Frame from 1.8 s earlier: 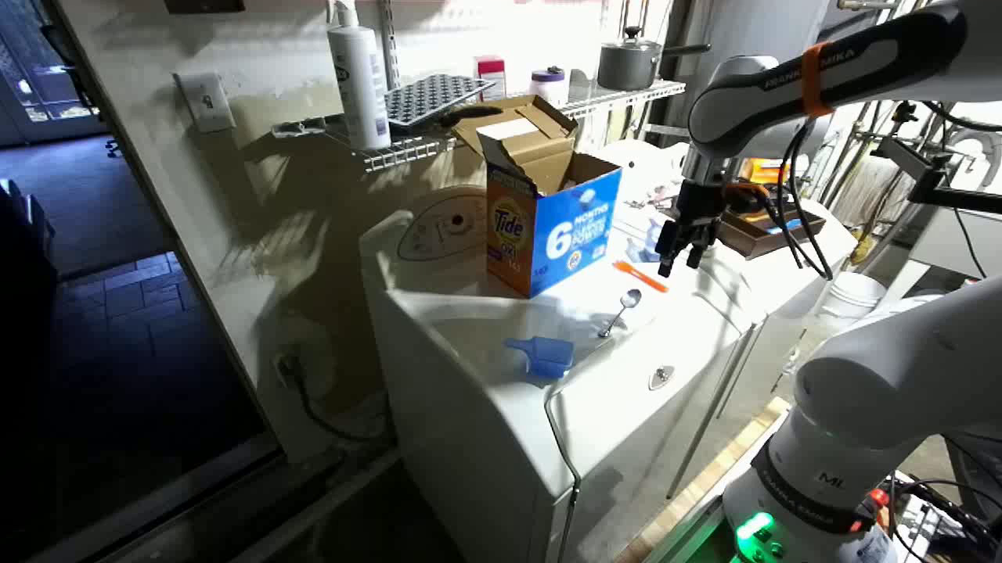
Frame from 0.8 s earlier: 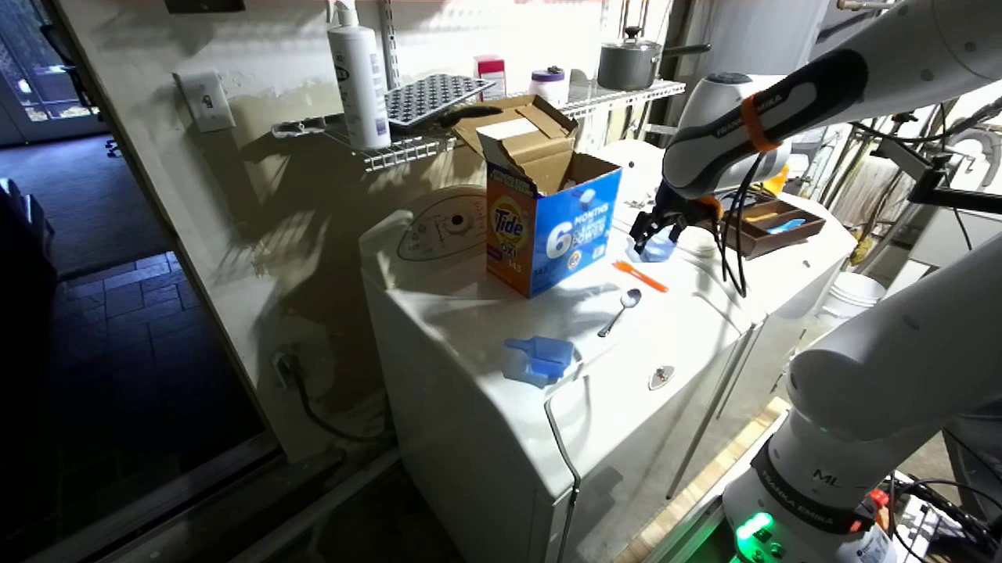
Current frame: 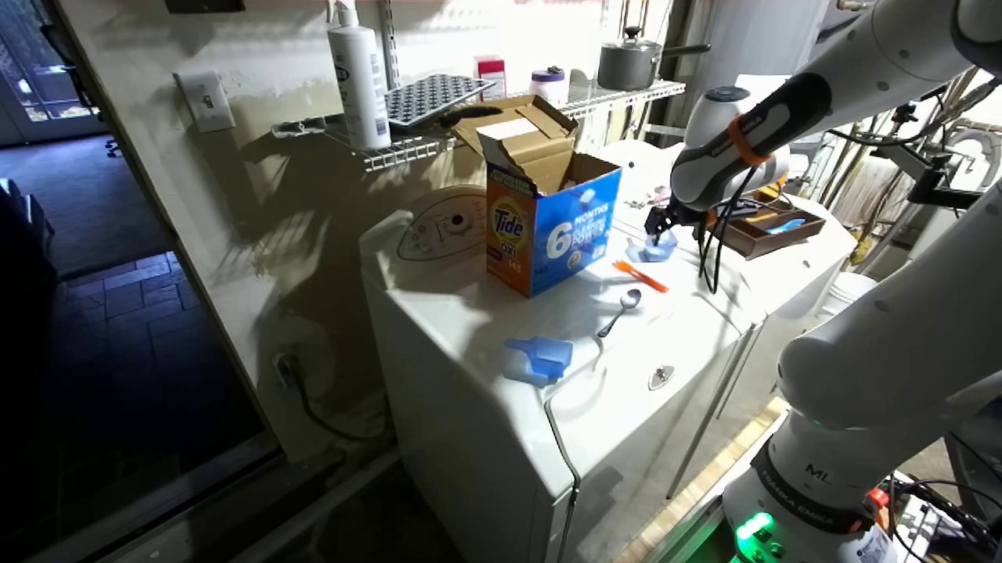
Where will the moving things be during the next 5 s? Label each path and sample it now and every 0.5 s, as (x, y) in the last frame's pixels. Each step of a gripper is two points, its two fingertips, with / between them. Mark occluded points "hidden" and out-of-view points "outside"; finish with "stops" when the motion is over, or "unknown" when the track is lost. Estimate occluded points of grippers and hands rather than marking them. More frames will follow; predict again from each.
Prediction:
translucent blue measuring scoop: (653, 247) (657, 246) (658, 245) (657, 244) (656, 244) (653, 243) (647, 242) (649, 237) (651, 233) (650, 224) (644, 228)
gripper: (692, 237)/(655, 243) (707, 229)/(670, 229) (708, 228)/(671, 226) (689, 230)/(654, 227) (680, 234)/(656, 232) (665, 236)/(659, 235) (666, 236)/(657, 236) (662, 230)/(661, 230) (661, 221)/(659, 221) (659, 209)/(657, 209) (651, 218)/(650, 219)

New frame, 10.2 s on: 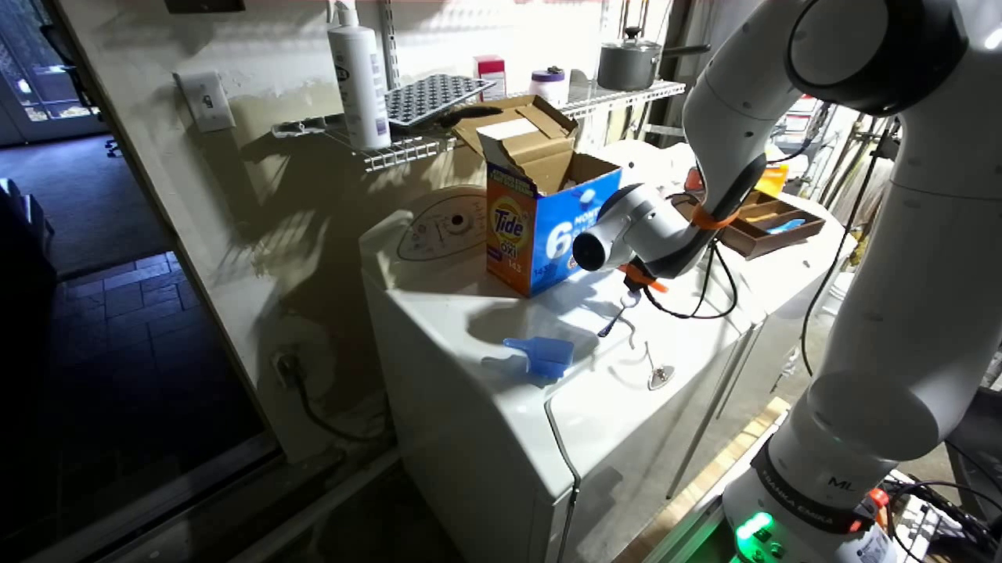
gripper: (654, 229)/(653, 230) (651, 228)/(650, 229) (650, 223)/(649, 224) (649, 217)/(648, 218) (650, 214)/(648, 215) (649, 210)/(648, 211) (650, 208)/(649, 209) (651, 206)/(650, 207) (649, 209)/(648, 211) stops

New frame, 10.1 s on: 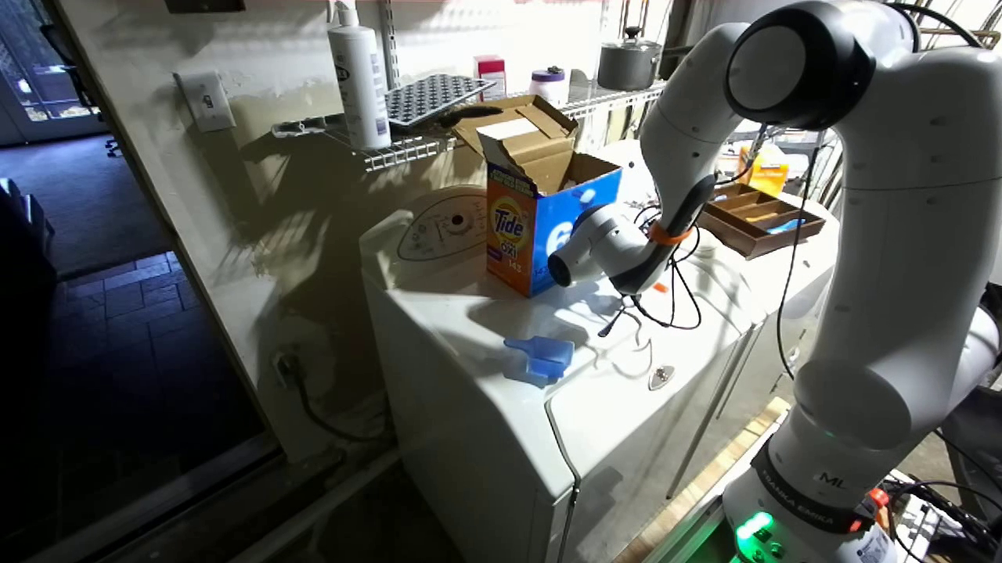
gripper: (658, 228)/(657, 229) (668, 227)/(667, 228) (671, 229)/(670, 229) (672, 230)/(671, 231) (671, 235)/(669, 235) (662, 240)/(661, 240) (667, 243)/(656, 240) (681, 234)/(652, 226) (684, 226)/(648, 219) (674, 241)/(637, 238) (665, 264)/(629, 265)

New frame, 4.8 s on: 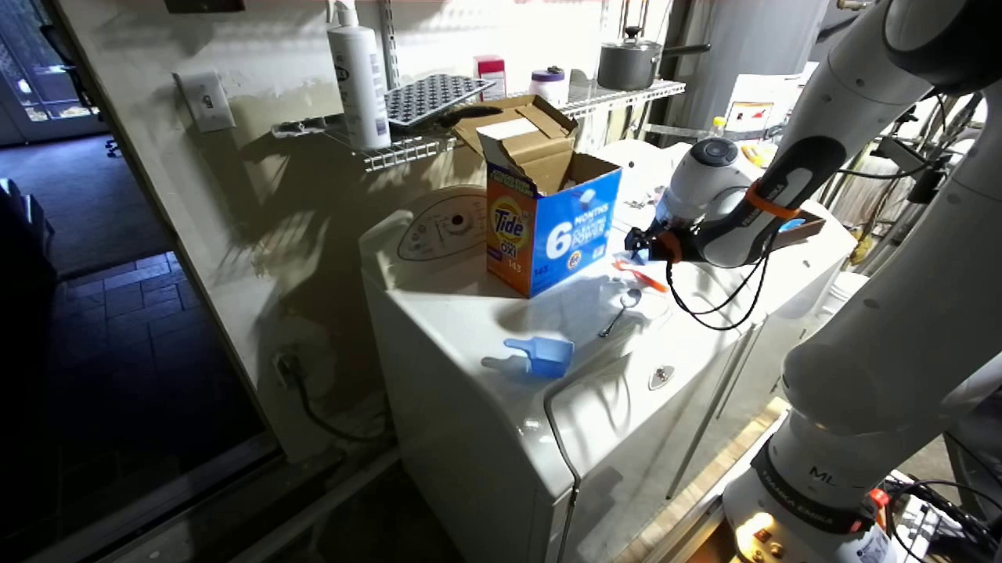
orange plastic utensil: (639, 275) (639, 275) (639, 275) (639, 276) (640, 276) (642, 277) (640, 276) (638, 276) (641, 264) (648, 245) (656, 224)
gripper: (668, 257)/(631, 256) (661, 259)/(626, 263) (654, 263)/(624, 268) (651, 263)/(621, 269) (645, 270)/(625, 274) (649, 267)/(625, 273) (637, 271)/(631, 272) (635, 270)/(630, 271) (638, 261)/(633, 263) (640, 245)/(635, 247) (651, 222)/(646, 224)

